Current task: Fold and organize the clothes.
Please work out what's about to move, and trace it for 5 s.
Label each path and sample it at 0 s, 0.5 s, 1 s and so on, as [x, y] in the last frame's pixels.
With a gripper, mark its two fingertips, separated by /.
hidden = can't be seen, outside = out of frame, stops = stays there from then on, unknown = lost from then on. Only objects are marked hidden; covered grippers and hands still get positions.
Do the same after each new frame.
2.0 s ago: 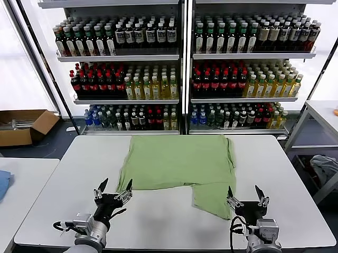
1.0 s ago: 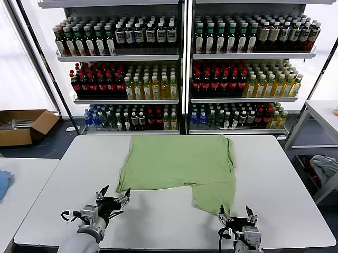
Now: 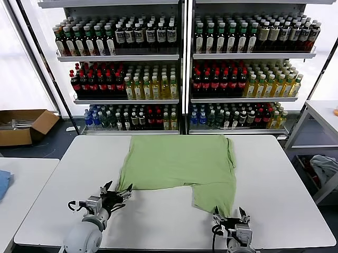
green polo shirt: [182, 166] [182, 166] [183, 166] [183, 166] [181, 163] [180, 156] [180, 153] stops
robot's left gripper: [113, 182]/[132, 184] [122, 186]/[131, 187] [127, 189]/[129, 190] [129, 189]/[130, 189] [127, 173]/[128, 173] [130, 158]/[131, 159] [134, 147]/[135, 147] [131, 147]/[136, 146] [121, 147]/[136, 147] [122, 152]/[139, 152] [120, 155]/[138, 156]
robot's right gripper: [239, 209]/[216, 207] [236, 208]/[217, 207] [229, 207]/[222, 207] [227, 201]/[225, 201] [230, 179]/[228, 179] [229, 154]/[227, 154] [225, 141]/[223, 141] [221, 140]/[214, 140] [225, 141]/[208, 139] [238, 149]/[219, 146] [244, 157]/[224, 154]

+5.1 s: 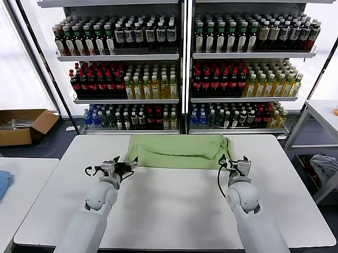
green polo shirt: [180, 151] [180, 151] [180, 152] [180, 155] [179, 160] [179, 168] [181, 186] [181, 192] stops
robot's left gripper: [120, 157]/[138, 158] [120, 159]/[138, 160] [122, 162]/[134, 162] [129, 164]/[131, 164] [126, 167]/[127, 167] [123, 183]/[124, 183] [120, 214]/[121, 215] [117, 224]/[123, 224] [104, 198]/[127, 198] [111, 172]/[135, 176] [114, 155]/[133, 159]
robot's right gripper: [243, 158]/[224, 156] [242, 161]/[223, 159] [237, 166]/[224, 164] [231, 169]/[229, 169] [231, 175]/[229, 175] [235, 190]/[234, 190] [242, 212]/[240, 212] [254, 216]/[243, 215] [281, 186]/[254, 182] [255, 145]/[233, 151] [238, 133]/[220, 139]

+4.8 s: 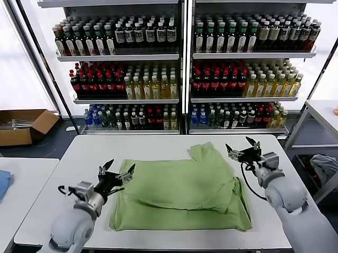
green polo shirt: [181, 192] [181, 192] [181, 192] [181, 192] [181, 192] [181, 193] [181, 193] [181, 192] [181, 197] [181, 202] [182, 205]
robot's left gripper: [114, 161]/[135, 165] [114, 152]/[132, 155] [116, 154]/[133, 157] [118, 156]/[134, 159] [122, 160]/[133, 162] [129, 163]/[130, 163] [129, 159]/[130, 159] [128, 154]/[129, 154] [127, 161]/[129, 161] [125, 173]/[126, 173] [127, 188]/[128, 189]
robot's right gripper: [244, 137]/[225, 143] [231, 129]/[214, 134] [221, 135]/[205, 139] [219, 141]/[203, 143] [217, 146]/[204, 148] [214, 150]/[210, 151] [213, 149]/[212, 149] [216, 142]/[215, 142] [224, 148]/[222, 148] [236, 168]/[234, 168] [238, 184]/[236, 184]

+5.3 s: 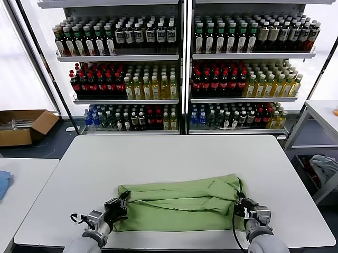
green polo shirt: [183, 206] [183, 206] [183, 207] [183, 207] [183, 207] [184, 207] [173, 207] [115, 203] [67, 200] [77, 199] [88, 199]
robot's left gripper: [128, 192]/[129, 192] [128, 189]/[133, 190] [119, 181]/[136, 185] [113, 188]/[134, 191] [111, 197]/[131, 197] [117, 200]/[128, 199] [124, 200]/[126, 200] [59, 193]/[61, 193] [10, 177]/[12, 177] [77, 182]/[79, 182] [110, 181]/[112, 181]
robot's right gripper: [239, 192]/[237, 192] [239, 198]/[237, 198] [248, 194]/[234, 193] [256, 183]/[232, 181] [254, 182]/[230, 180] [254, 180]/[230, 178] [256, 178]/[232, 176] [253, 175]/[230, 173] [254, 176]/[230, 174] [257, 180]/[233, 178] [257, 186]/[232, 184]

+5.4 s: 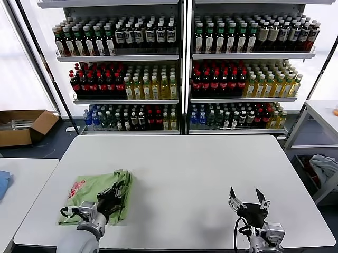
green polo shirt: [97, 199] [99, 198] [101, 199] [101, 199] [101, 199] [101, 199] [101, 199] [91, 197] [53, 190] [60, 188] [104, 188]
robot's left gripper: [121, 181]/[122, 181] [129, 187]/[138, 188] [132, 182]/[150, 182] [82, 176]/[104, 177] [65, 187]/[87, 188] [68, 195]/[88, 193] [80, 196]/[89, 194] [75, 195]/[76, 195] [21, 173]/[23, 173] [47, 170]/[49, 170] [124, 177]/[126, 177]
robot's right gripper: [256, 190]/[231, 187] [253, 190]/[229, 187] [249, 189]/[225, 187] [244, 186]/[221, 185] [245, 187]/[222, 185] [244, 188]/[222, 186] [244, 188]/[221, 187] [245, 187]/[223, 185] [245, 187]/[222, 185] [245, 191]/[223, 189] [246, 195]/[223, 193]

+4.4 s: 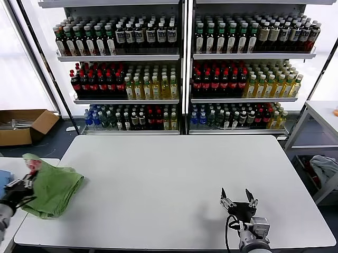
green polo shirt: [51, 188] [99, 186] [124, 194] [149, 201] [159, 204] [159, 204] [160, 204] [179, 194] [187, 191] stops
robot's left gripper: [33, 172]/[35, 172] [112, 174]/[114, 175] [153, 180]/[155, 181] [166, 174]/[178, 177] [128, 173]/[149, 175] [105, 172]/[127, 173] [100, 172]/[123, 173] [102, 175]/[125, 175] [105, 178]/[128, 178] stops
robot's right gripper: [245, 190]/[223, 188] [245, 194]/[222, 193] [246, 197]/[222, 195] [238, 197]/[216, 195] [214, 200]/[194, 196] [196, 204]/[182, 201] [188, 205]/[185, 204] [207, 192]/[205, 191] [225, 176]/[213, 175] [217, 188]/[195, 187] [214, 203]/[193, 201]

